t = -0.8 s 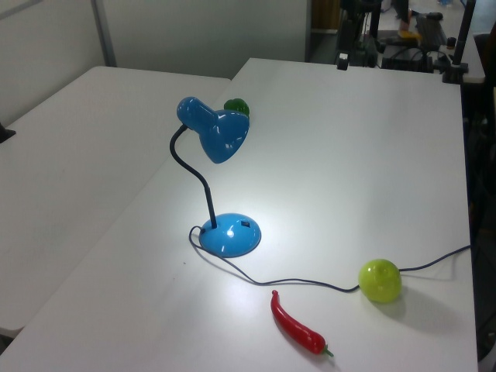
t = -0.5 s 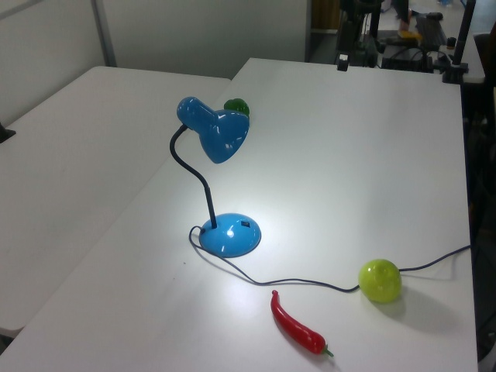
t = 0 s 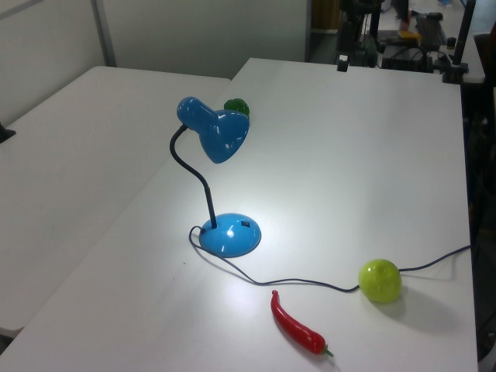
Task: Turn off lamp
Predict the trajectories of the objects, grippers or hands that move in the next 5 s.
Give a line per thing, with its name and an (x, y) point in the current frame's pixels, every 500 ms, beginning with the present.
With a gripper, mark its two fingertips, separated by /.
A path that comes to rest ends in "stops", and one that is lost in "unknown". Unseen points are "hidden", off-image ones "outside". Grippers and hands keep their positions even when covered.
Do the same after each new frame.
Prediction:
gripper: (349, 59)/(342, 71) (347, 68)/(343, 74) (344, 73)/(344, 74) (344, 76)/(344, 76) (346, 87)/(346, 87) (337, 110)/(337, 110) (315, 142)/(315, 142) (298, 166)/(298, 166) (284, 184)/(284, 184) (271, 198)/(271, 198) (261, 207)/(261, 208)

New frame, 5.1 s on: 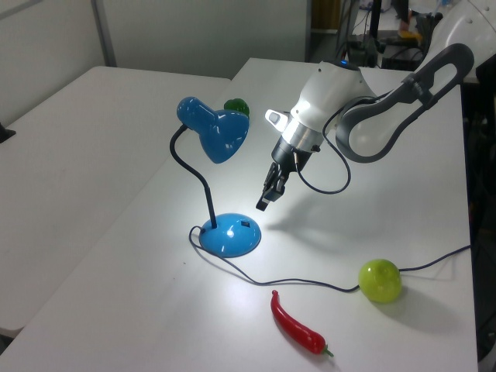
gripper: (260, 208)/(260, 208) (255, 218)/(255, 218) (250, 217)/(250, 217) (246, 222)/(246, 223) (245, 224)/(245, 224) (246, 225)/(246, 225) (246, 224)/(246, 224) (258, 221)/(258, 221) (288, 202)/(288, 202) (341, 129)/(341, 142) (364, 72)/(354, 83)

